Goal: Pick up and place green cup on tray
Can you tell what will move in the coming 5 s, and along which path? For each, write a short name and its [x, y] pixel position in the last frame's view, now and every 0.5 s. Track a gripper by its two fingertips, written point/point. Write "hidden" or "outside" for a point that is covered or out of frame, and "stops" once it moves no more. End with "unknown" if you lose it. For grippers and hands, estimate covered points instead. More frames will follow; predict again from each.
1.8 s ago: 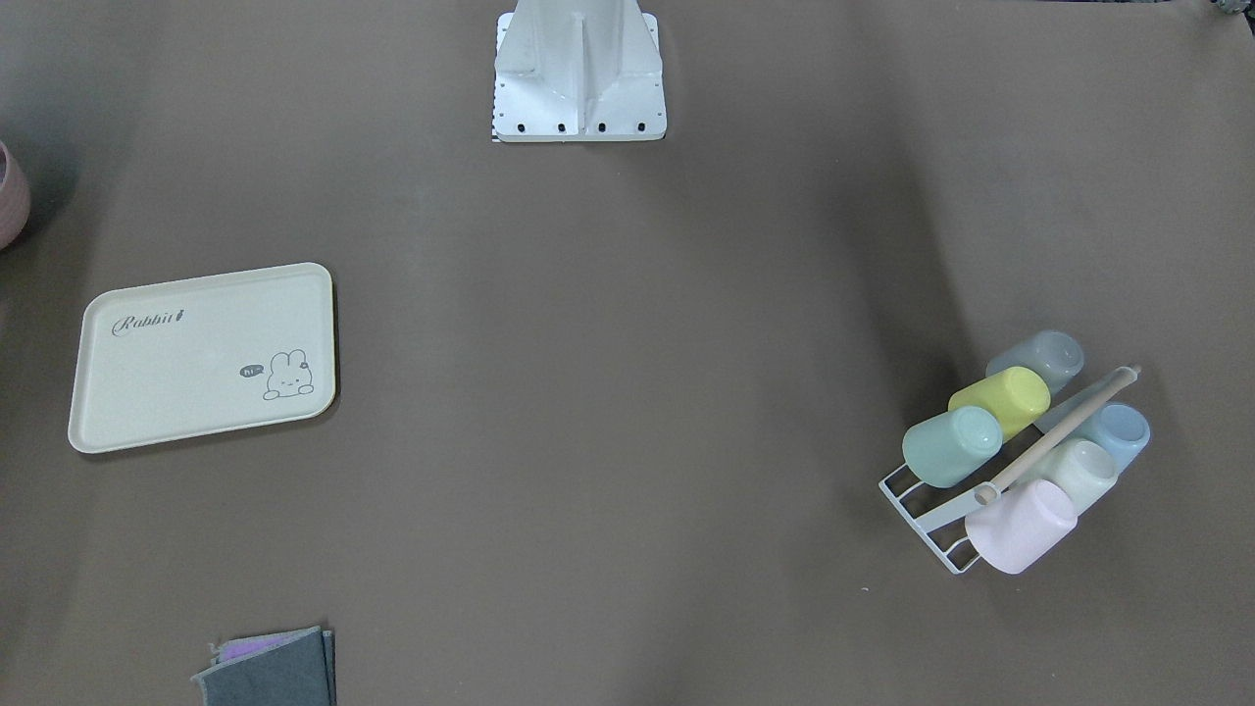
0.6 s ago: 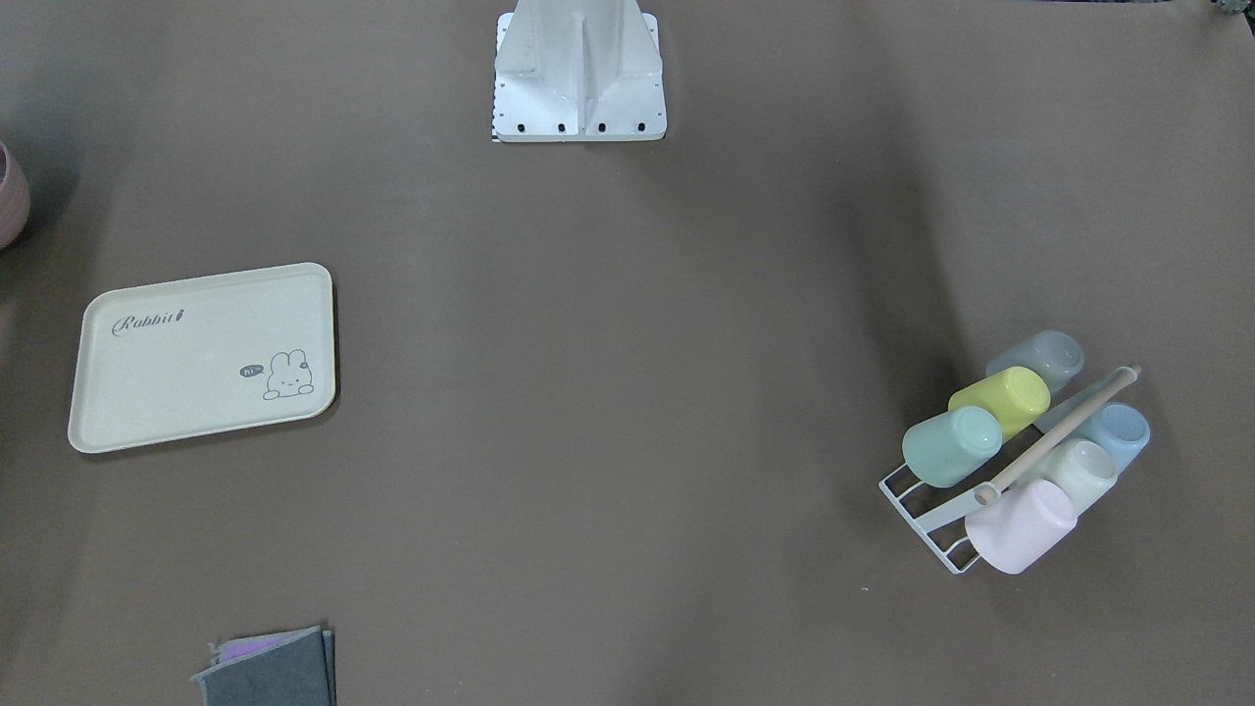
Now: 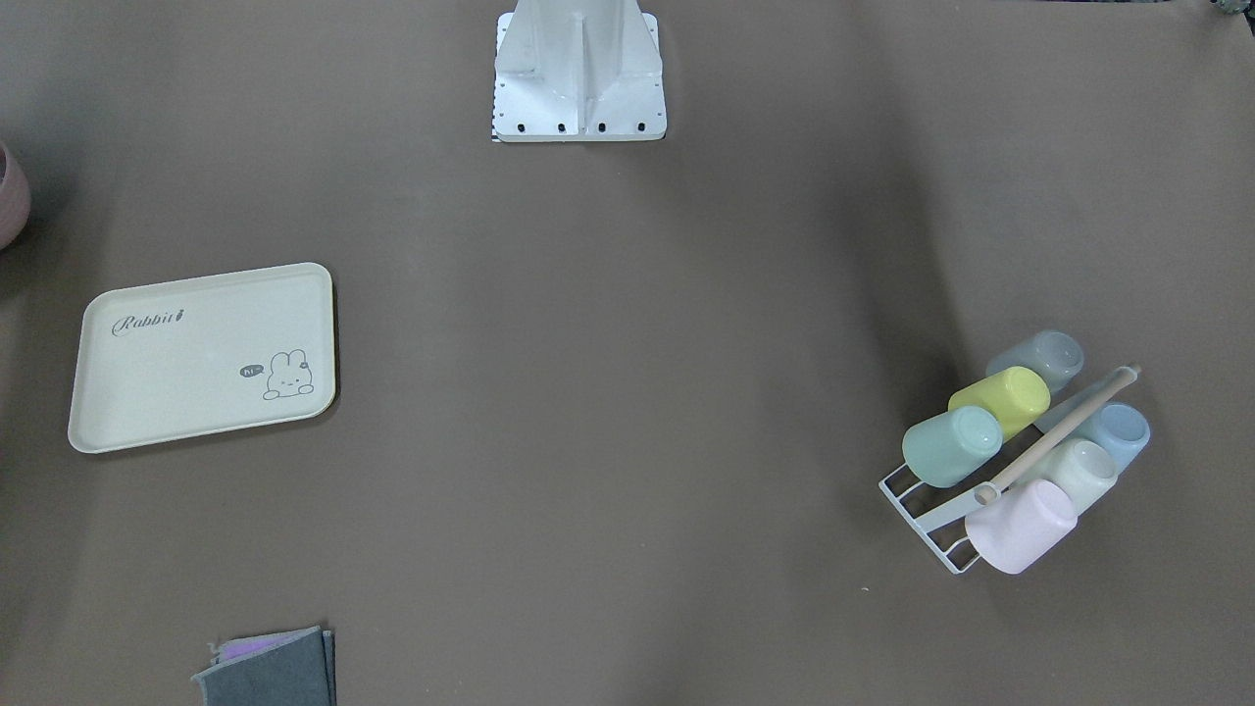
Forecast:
robot's left gripper: outside outside outside outside outside/[1222, 220] [1212, 277]/[1123, 229] [1108, 296]/[1025, 241] [1015, 330]/[943, 280] [958, 350]/[900, 313] [974, 364]/[941, 336] [952, 372]/[956, 350]
robot's right gripper: outside outside outside [1, 323]/outside [10, 344]/outside [32, 369]/outside [72, 384]/outside [109, 398]/[38, 398] [108, 395]/[44, 394] [97, 384]/[52, 384] [99, 383]/[55, 382]

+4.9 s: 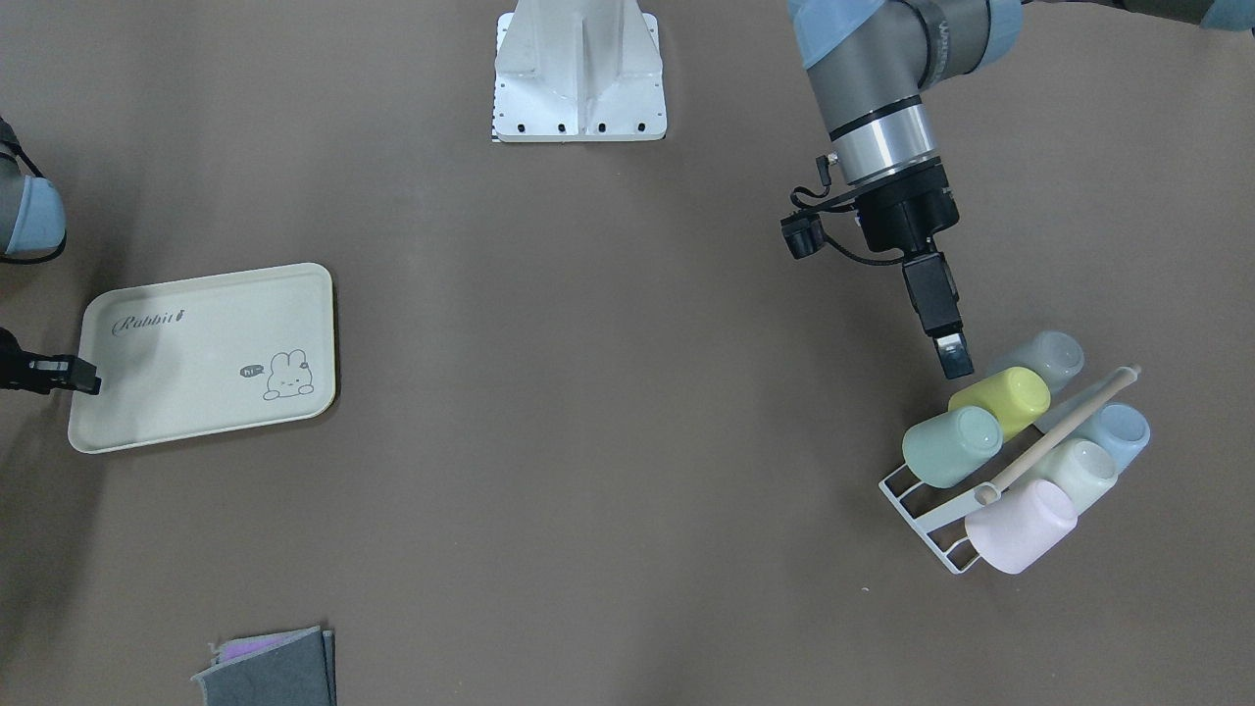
cream tray with rabbit print: [204, 357] [204, 368] [204, 380] [235, 368] [275, 350] [328, 336] [415, 337] [459, 335] [502, 334] [534, 327] [564, 319]
robot's left gripper: [959, 374]/[956, 350] [928, 370]/[963, 346] [930, 385]/[975, 353] [939, 406]/[986, 368] [932, 432]/[979, 395] [931, 451]/[978, 414] [935, 469]/[982, 430] [932, 477]/[980, 438] [936, 480]/[981, 443] stops
robot's right gripper: [99, 383]/[54, 382] [100, 382]/[61, 382] [88, 382]/[80, 382] [93, 377]/[90, 377] [122, 346]/[119, 346] [203, 342]/[199, 342] [289, 345]/[286, 345] [341, 343]/[337, 344] [382, 338]/[378, 338] [424, 328]/[420, 329] [452, 321]/[448, 321]

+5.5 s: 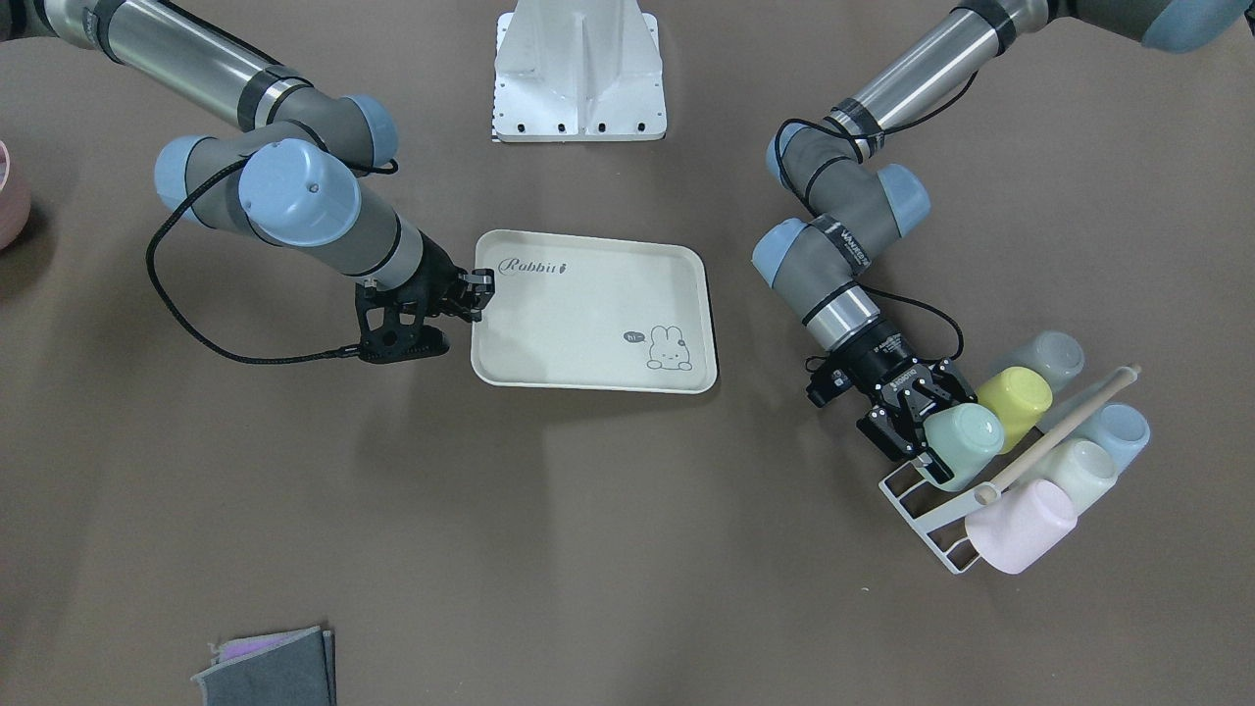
green cup: [957, 445] [968, 424] [979, 403] [977, 385] [942, 364] [871, 335] [800, 305] [729, 266] [661, 244] [600, 245] [575, 257]
robot's left gripper: [948, 479]/[982, 451] [956, 467]/[992, 439] [970, 441]/[1010, 413] [965, 416]/[1010, 390] [934, 395]/[978, 382] [867, 359]/[905, 363] [767, 319]/[793, 334] [706, 282]/[715, 289] [634, 255]/[631, 238] [582, 271]/[574, 236] [557, 281]/[544, 239]
robot's right gripper: [476, 318]/[473, 318] [476, 311]/[473, 311] [478, 306]/[455, 310] [465, 318]/[401, 323] [376, 350]/[304, 352] [200, 370]/[117, 373] [16, 324]/outside outside outside outside outside

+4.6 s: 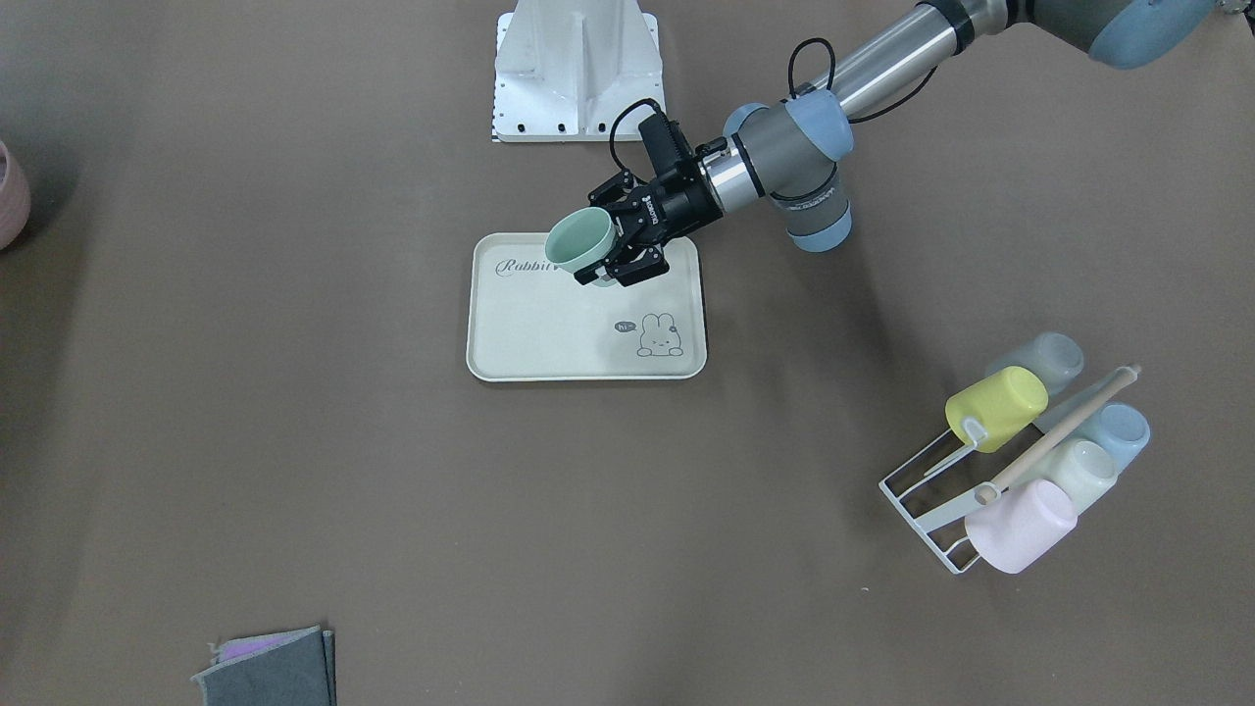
green cup: [584, 245] [571, 261] [562, 274] [561, 280] [566, 280] [571, 280] [580, 280] [592, 278] [605, 277] stops
robot's left gripper: [576, 274]/[566, 236] [556, 286]/[542, 244] [561, 303]/[544, 262] [558, 307]/[542, 266] [561, 302]/[545, 261] [569, 303]/[553, 263] [569, 306]/[554, 266] [578, 310]/[560, 267] [612, 313]/[588, 256] [609, 299]/[585, 242] [582, 276]/[557, 216]

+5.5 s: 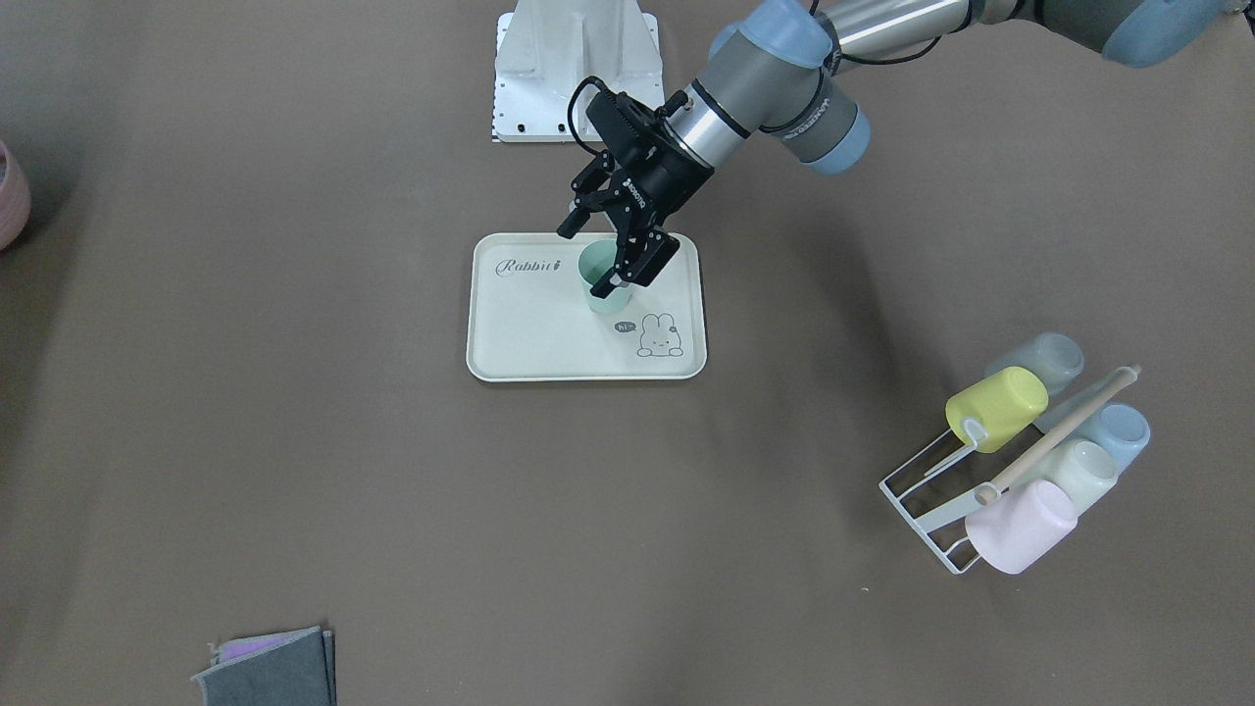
robot's left gripper: [593, 290]/[564, 236] [723, 339]/[679, 301] [869, 378]/[804, 346] [1069, 400]/[977, 356] outside/[1169, 318] outside outside outside outside outside outside

